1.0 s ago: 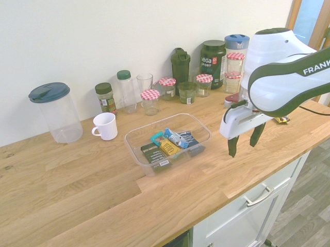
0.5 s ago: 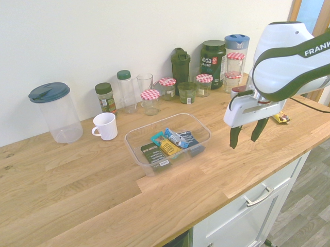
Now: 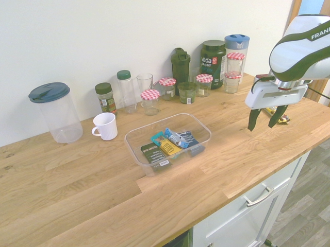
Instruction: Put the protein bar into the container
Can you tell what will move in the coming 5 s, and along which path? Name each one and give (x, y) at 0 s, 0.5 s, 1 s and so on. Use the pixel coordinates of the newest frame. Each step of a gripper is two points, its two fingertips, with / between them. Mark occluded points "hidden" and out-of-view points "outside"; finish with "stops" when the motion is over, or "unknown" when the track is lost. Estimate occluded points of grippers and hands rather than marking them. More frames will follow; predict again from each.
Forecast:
yellow and brown protein bar: (274, 112) (274, 112) (274, 112) (274, 112) (274, 112) (273, 113) (272, 111) (268, 100) (241, 95) (214, 104) (186, 118)
robot gripper: (251, 131)/(271, 128) (261, 119)/(279, 117) (261, 117)/(279, 114) (260, 115)/(277, 112) (260, 114)/(276, 109) (263, 113)/(274, 110) (263, 112)/(273, 108) (258, 101)/(268, 96) (228, 96)/(239, 91) (201, 105)/(213, 99) (175, 120)/(187, 112)

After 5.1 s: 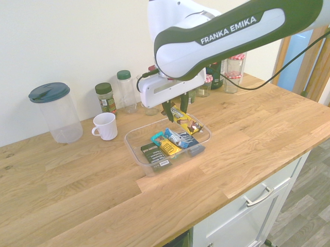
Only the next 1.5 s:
yellow and brown protein bar: (183, 119) (181, 130) (181, 135) (183, 137)
robot gripper: (172, 121)/(184, 114) (171, 131)/(182, 125) (172, 137)/(184, 130) (174, 138)/(186, 132)

